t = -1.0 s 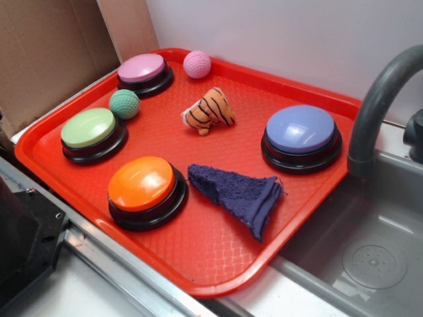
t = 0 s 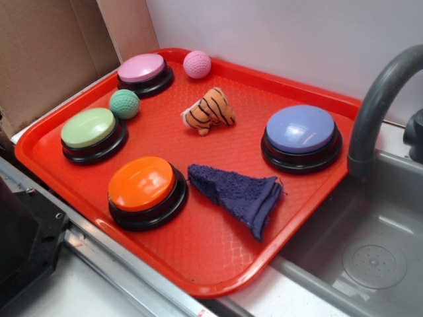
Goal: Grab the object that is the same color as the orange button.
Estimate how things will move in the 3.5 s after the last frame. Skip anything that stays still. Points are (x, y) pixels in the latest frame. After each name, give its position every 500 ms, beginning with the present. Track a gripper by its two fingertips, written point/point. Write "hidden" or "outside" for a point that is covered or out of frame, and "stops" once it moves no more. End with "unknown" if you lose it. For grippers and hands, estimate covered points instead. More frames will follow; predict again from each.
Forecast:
orange plush tiger: (209, 111) (209, 111) (209, 111) (209, 110) (208, 109) (209, 80) (211, 51) (211, 28)
robot's right gripper: outside outside/(238, 15) (229, 0)/(239, 16) (213, 68)/(218, 81) (197, 109)/(203, 121) (207, 120)/(210, 130) (215, 109)/(222, 118) (164, 13)/(179, 15)

